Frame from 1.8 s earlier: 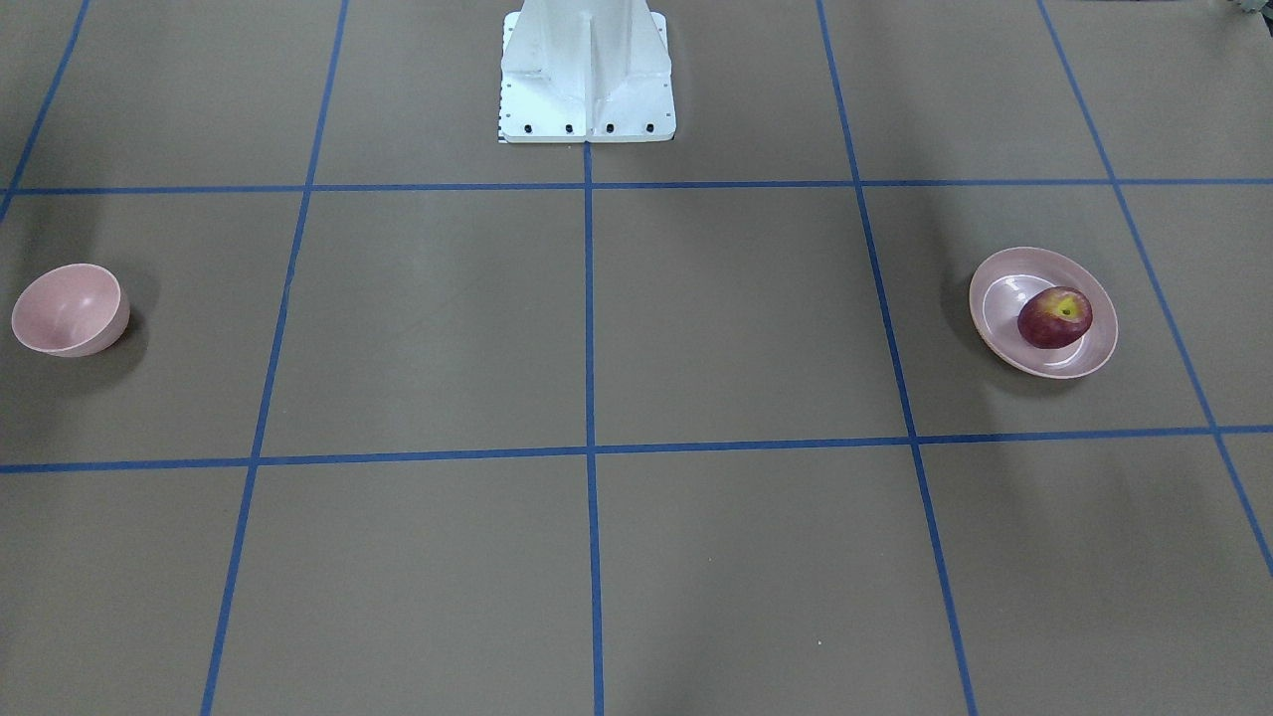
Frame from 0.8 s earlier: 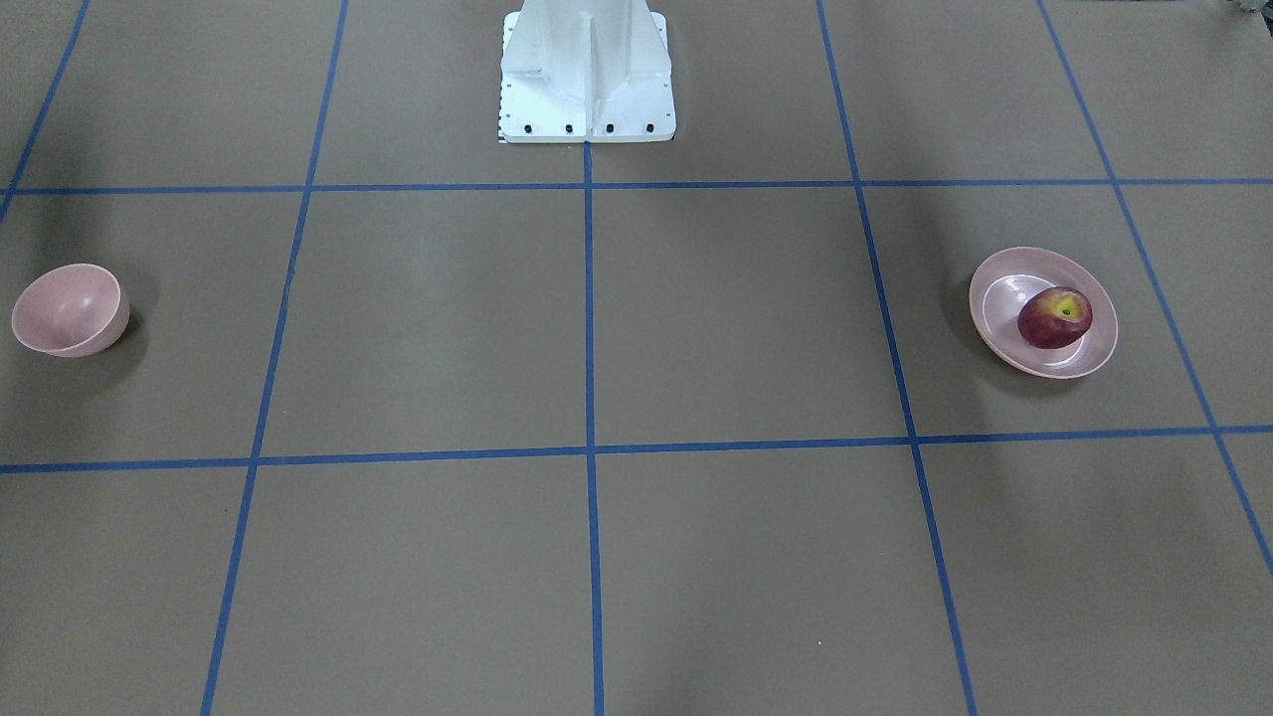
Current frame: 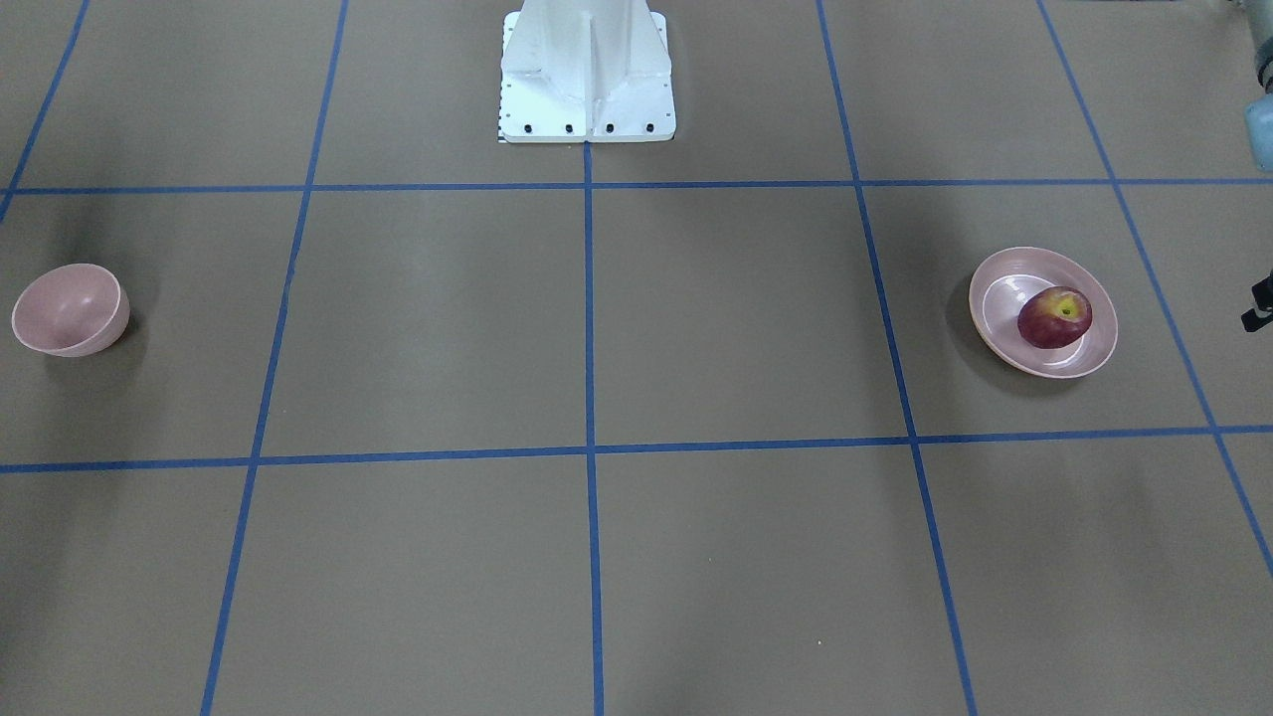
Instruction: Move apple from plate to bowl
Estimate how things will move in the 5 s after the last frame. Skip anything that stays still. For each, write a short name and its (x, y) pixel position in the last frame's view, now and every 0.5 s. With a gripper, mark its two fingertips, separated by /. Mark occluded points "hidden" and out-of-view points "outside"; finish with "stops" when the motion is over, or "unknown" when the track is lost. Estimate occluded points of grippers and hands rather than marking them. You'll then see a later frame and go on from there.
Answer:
pink bowl: (70, 310) (70, 310) (70, 310) (70, 310) (81, 305) (100, 306) (121, 312) (146, 318) (215, 317) (284, 317) (326, 315)
robot's left gripper: outside/(1252, 325) outside/(1245, 340) outside/(1239, 344) outside/(1218, 344) (1230, 352)/(1163, 348) (1186, 349)/(1121, 347) (1146, 351)/(1077, 353) (1130, 346)/(1062, 348) (1112, 338)/(1045, 339) (1098, 330)/(1033, 331) (1095, 321)/(1031, 320)
robot's right gripper: outside (12, 320)/outside (53, 316)/outside (78, 313)/(22, 340) (65, 326)/(60, 329) (58, 321)/(56, 322) (74, 325)/(71, 326) (117, 337)/(114, 337) (177, 336)/(174, 337) (262, 332)/(259, 333) (299, 329)/(295, 329)

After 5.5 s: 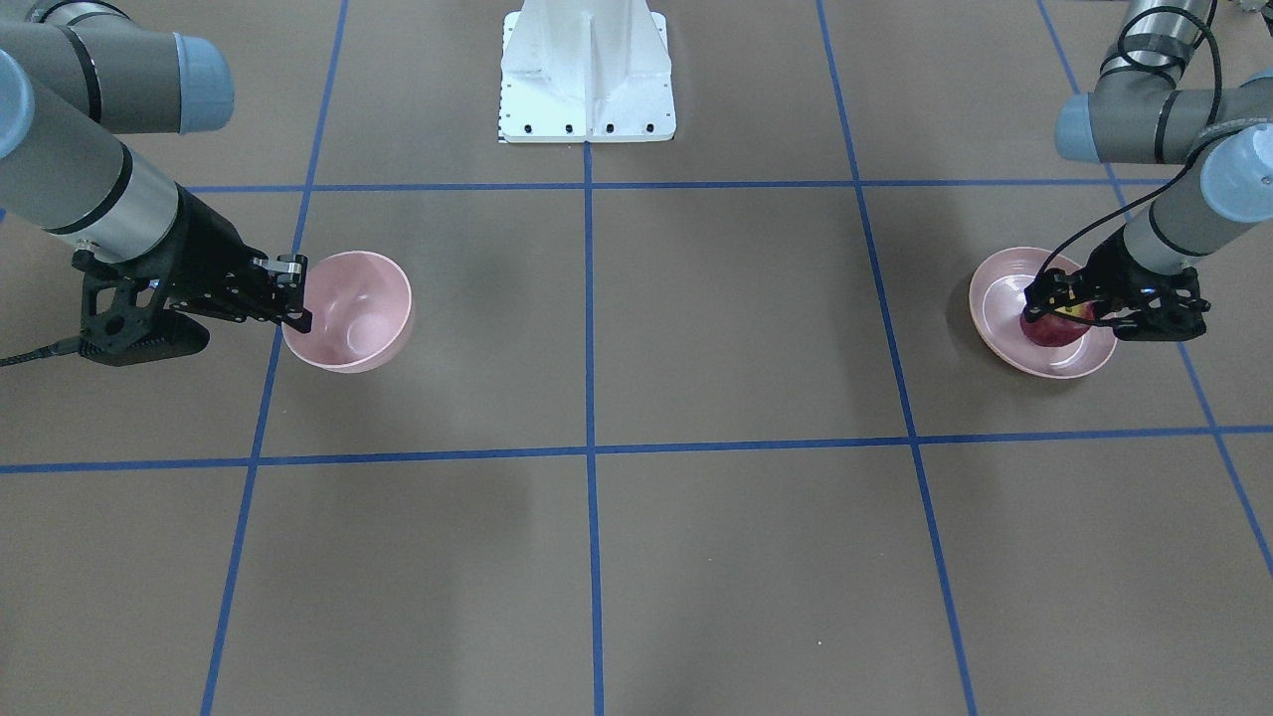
pink bowl: (348, 312) (371, 303) (465, 350) (552, 391) (584, 389) (603, 390) (599, 393) stops
red apple: (1054, 316) (1049, 279) (1031, 277) (1015, 279) (1006, 282) (1000, 284) (915, 295) (829, 305) (744, 316) (637, 355) (591, 381)
robot's left gripper: (1088, 317)/(1029, 316) (1080, 279)/(1026, 278) (1057, 271)/(999, 272) (1046, 276)/(986, 276) (1036, 278)/(974, 279) (1035, 280)/(973, 281) (1027, 282)/(965, 285) (944, 294)/(882, 300) (779, 305)/(714, 315) (656, 334)/(590, 347) (617, 372)/(554, 384)
robot's right gripper: (308, 326)/(305, 326) (329, 318)/(326, 319) (412, 342)/(409, 342) (517, 420)/(513, 420) (556, 411)/(553, 412) (559, 405)/(556, 406) (554, 415)/(531, 419) (499, 433)/(420, 439) (292, 454)/(203, 458) (152, 481)/(56, 476) (51, 486)/outside

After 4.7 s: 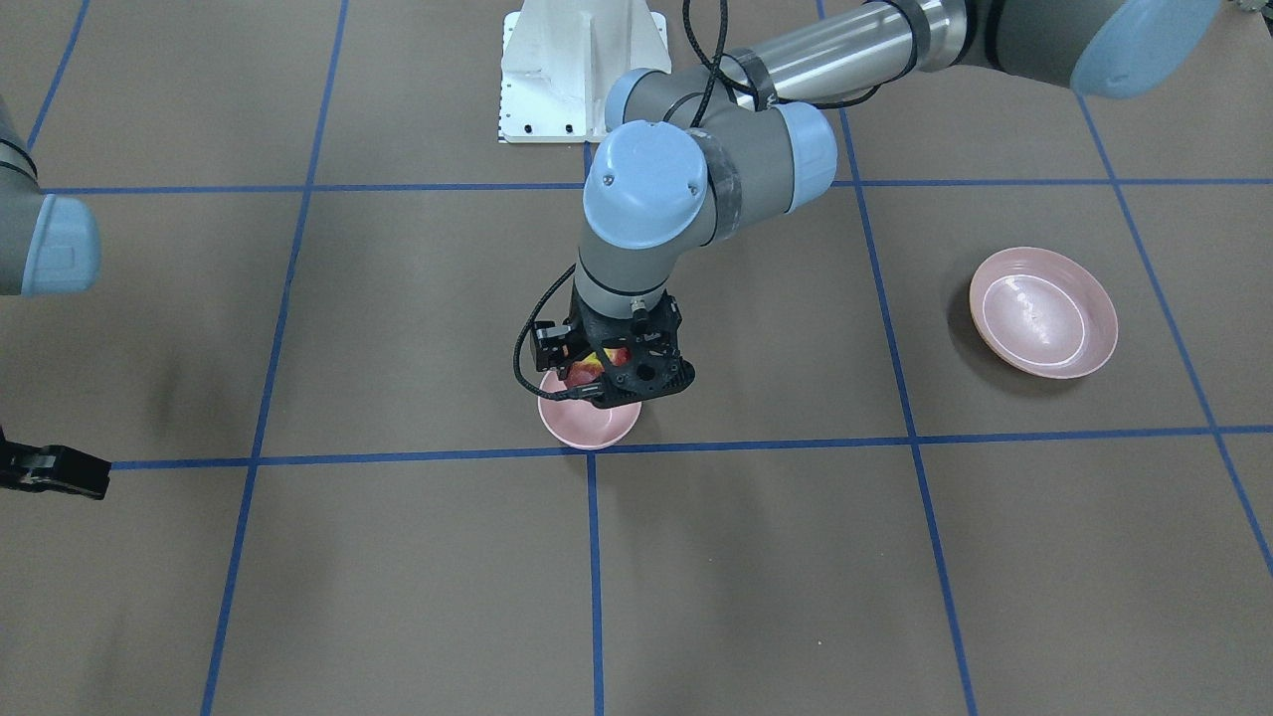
red apple: (591, 372) (591, 387) (591, 402) stops
robot's left gripper: (630, 357)/(565, 370) (616, 378)/(554, 390) (619, 391)/(558, 403) (624, 387)/(551, 400) (765, 392)/(686, 399) (1026, 377)/(942, 374) (1271, 329)/(1190, 326) outside/(1249, 324) outside outside outside
robot's right gripper: (102, 488)/(3, 482) (29, 486)/outside (20, 486)/outside (1, 484)/outside outside outside outside outside outside outside outside

